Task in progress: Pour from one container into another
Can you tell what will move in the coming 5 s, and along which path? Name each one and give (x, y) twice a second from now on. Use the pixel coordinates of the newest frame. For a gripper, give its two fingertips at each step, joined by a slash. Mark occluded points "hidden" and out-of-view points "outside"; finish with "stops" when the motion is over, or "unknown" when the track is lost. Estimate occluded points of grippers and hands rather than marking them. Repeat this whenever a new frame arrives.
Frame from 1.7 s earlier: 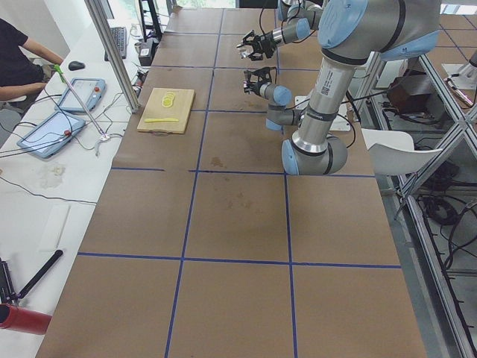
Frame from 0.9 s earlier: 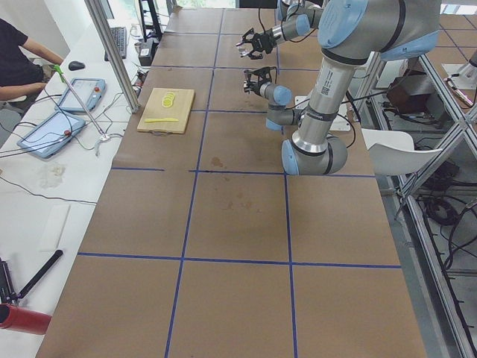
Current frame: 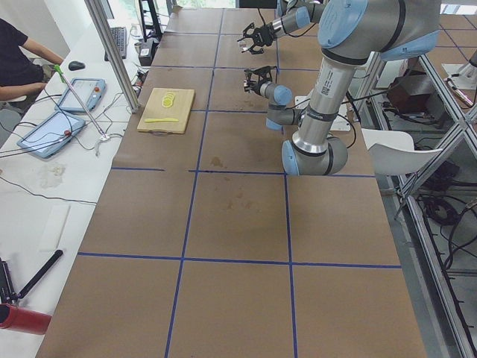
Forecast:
steel jigger: (247, 80) (247, 80) (245, 81) (242, 84) (237, 95) (231, 112) (228, 129) (227, 146) (226, 163) (226, 178) (227, 183)
robot's left gripper: (246, 83)/(249, 82) (246, 84)/(249, 83) (245, 84)/(248, 83) (241, 86)/(244, 85) (229, 96)/(232, 94) (225, 113)/(227, 111) (225, 134)/(227, 132) (226, 151)/(228, 148) (224, 171)/(225, 167) (223, 184)/(225, 180) (224, 187)/(225, 183)

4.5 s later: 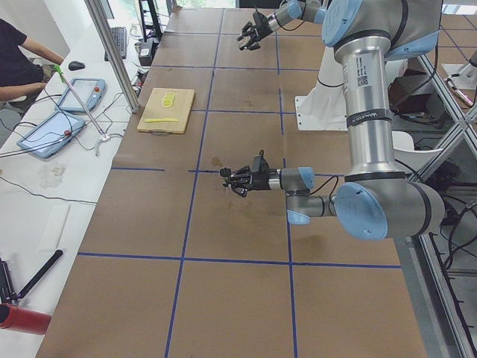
steel jigger: (226, 180) (227, 184) (229, 187) (230, 191) (233, 191) (236, 191) (238, 191) stops
small clear glass cup: (243, 43) (243, 47) (243, 50) (244, 53) stops
robot's left gripper: (223, 184)/(225, 180) (224, 187)/(225, 183) (225, 193)/(226, 189) (228, 196)/(228, 191) (232, 195)/(233, 191) (234, 196)/(235, 192) (236, 196)/(237, 192) stops
robot's right gripper: (238, 48)/(235, 40) (239, 52)/(236, 45) (238, 57)/(236, 50) stops

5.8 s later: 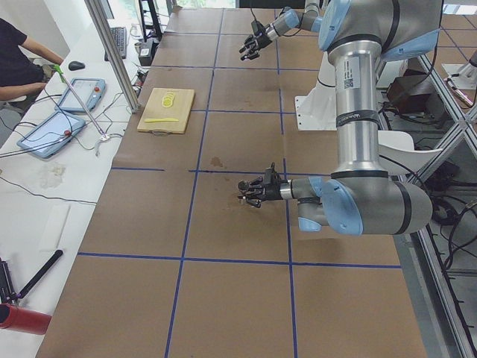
robot's left gripper: (238, 197)/(240, 191) (239, 198)/(241, 188) (243, 202)/(248, 184) (255, 206)/(261, 189) (267, 221)/(274, 204) (256, 239)/(268, 223) (235, 250)/(247, 230) (226, 240)/(236, 218) (222, 238)/(232, 216) (218, 236)/(228, 214) (218, 235)/(227, 213)
robot's right gripper: (239, 58)/(237, 52) (239, 58)/(237, 51) (239, 58)/(237, 51) (239, 58)/(238, 51) (239, 59)/(238, 53) (241, 63)/(240, 57) (242, 64)/(241, 59) stops

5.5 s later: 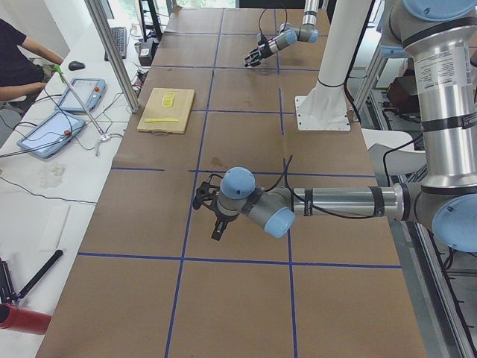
robot's left gripper: (217, 234)/(227, 212) (217, 234)/(227, 212) (217, 234)/(227, 212) (218, 236)/(228, 214) (223, 244)/(232, 221) (227, 248)/(236, 225) (224, 251)/(231, 226) (233, 252)/(237, 225) (237, 253)/(242, 226) (233, 251)/(238, 224) (241, 253)/(243, 226)
robot's right gripper: (243, 66)/(243, 61) (245, 67)/(245, 60) (251, 65)/(250, 58) (262, 61)/(260, 55) (264, 48)/(262, 43) (251, 28)/(248, 22) (240, 11)/(239, 5) stops

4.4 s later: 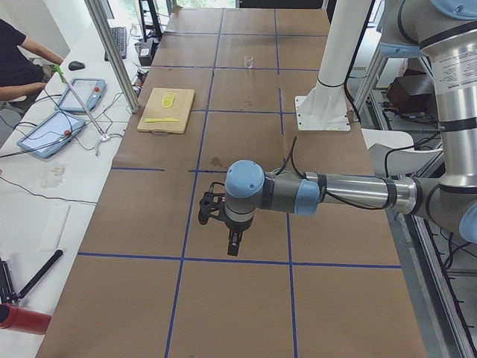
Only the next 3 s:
robot's left gripper: (233, 251)/(238, 224) (239, 253)/(242, 226) (243, 250)/(247, 224) (244, 250)/(249, 224) (245, 253)/(249, 227) stops

